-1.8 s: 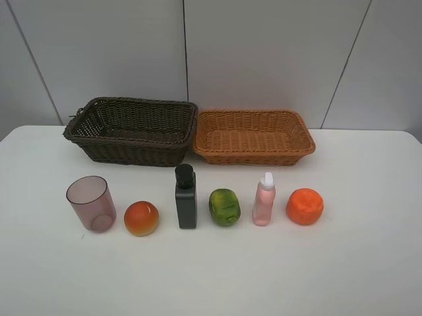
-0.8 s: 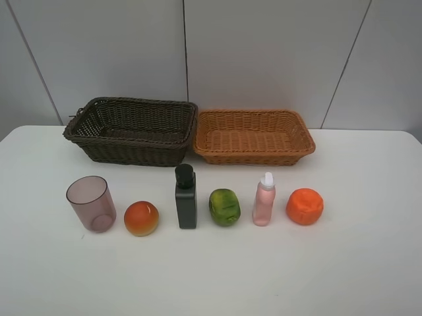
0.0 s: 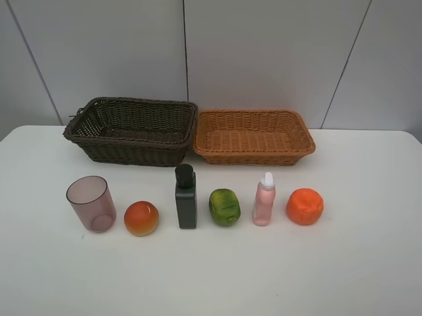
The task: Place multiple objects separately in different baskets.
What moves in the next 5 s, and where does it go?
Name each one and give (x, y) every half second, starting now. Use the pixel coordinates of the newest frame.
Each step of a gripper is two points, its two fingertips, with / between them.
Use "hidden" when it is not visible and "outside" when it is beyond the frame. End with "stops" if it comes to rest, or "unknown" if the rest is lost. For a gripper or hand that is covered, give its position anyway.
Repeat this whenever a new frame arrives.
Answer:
translucent pink cup: (92, 204) (92, 204) (92, 204) (92, 204) (92, 204) (92, 204) (92, 204) (92, 204) (88, 192) (85, 156) (84, 102)
black robot gripper: outside outside (32, 132)/(21, 123) (74, 156)/(59, 143) (88, 181)/(68, 166) (96, 201)/(71, 185) (97, 209)/(73, 194) (90, 206)/(79, 198) (81, 192)/(78, 187) (76, 155)/(73, 151) (75, 100)/(73, 96)

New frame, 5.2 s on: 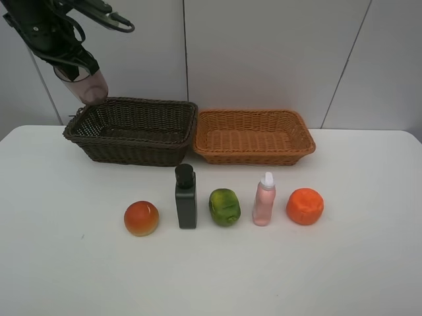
translucent pink cup: (82, 81) (103, 97) (113, 120) (113, 122) (113, 122) (113, 122) (113, 122) (113, 122) hidden hidden hidden
black robot gripper: (74, 80)/(71, 77) (98, 99)/(95, 95) (109, 120)/(105, 116) (111, 122)/(103, 116) (113, 116)/(92, 103) (103, 96)/(79, 81) (98, 98)/(76, 80) (110, 158)/(99, 136) (131, 202)/(127, 178) (144, 218)/(139, 196) (147, 229)/(141, 206)

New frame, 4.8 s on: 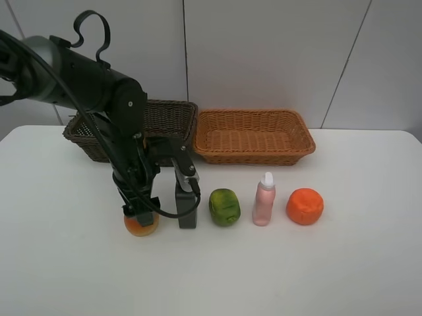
black robot gripper: (146, 224)/(141, 202) (148, 234)/(142, 210) (150, 236)/(142, 212) (148, 235)/(141, 211) (144, 234)/(138, 210) (126, 244)/(121, 219) (138, 233)/(133, 211) (143, 233)/(137, 210) (147, 233)/(140, 211) (146, 232)/(139, 209) (143, 230)/(137, 208)

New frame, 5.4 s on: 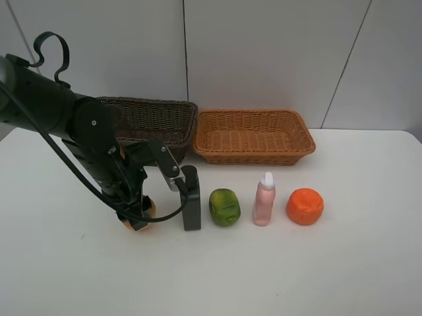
red-yellow peach: (138, 213) (123, 193) (135, 129) hidden hidden hidden hidden hidden (266, 124) (254, 124) (250, 124)
black robot gripper: (140, 228)/(135, 206) (128, 205)/(121, 184) (143, 138)/(131, 123) (188, 119)/(176, 106) (231, 120)/(223, 109) (236, 135)/(229, 123) (237, 139)/(231, 127) (238, 139)/(233, 124) (239, 138)/(234, 120) (239, 116)/(218, 96) (229, 99)/(189, 86)

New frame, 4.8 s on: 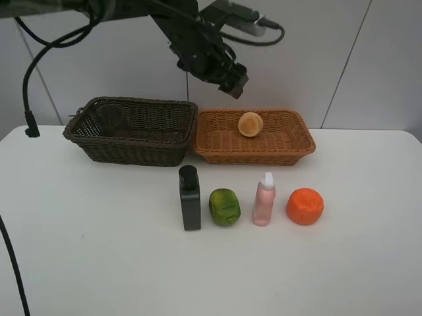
dark green rectangular bottle: (190, 198) (190, 198) (190, 198) (190, 198) (190, 198) (188, 199) (185, 200) (178, 196) (165, 164) (146, 107) (131, 89)
black robot gripper: (237, 97)/(203, 76) (220, 103)/(174, 97) (208, 167)/(160, 159) (213, 187)/(167, 180) (210, 199)/(166, 192) (200, 198)/(174, 194) (194, 200)/(177, 196) (188, 194)/(170, 190) (175, 160)/(157, 156) (156, 100)/(137, 96) (140, 88)/(125, 82)

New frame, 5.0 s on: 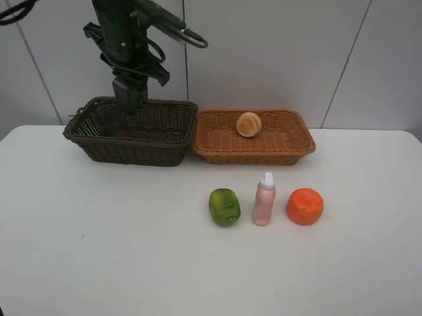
translucent pink cup: (113, 122) (113, 122) (113, 122) (114, 125) (116, 131) (118, 133) stops
dark green rectangular bottle: (129, 87) (147, 112) (151, 117) (155, 122) stops
black robot gripper: (138, 86)/(123, 80) (155, 112)/(141, 106) (159, 118)/(146, 112) (168, 123)/(141, 110) (170, 120)/(137, 104) (161, 108)/(126, 88) (150, 93)/(113, 70) (90, 102)/(59, 84) (34, 154)/(15, 140) (5, 221)/(0, 207) outside

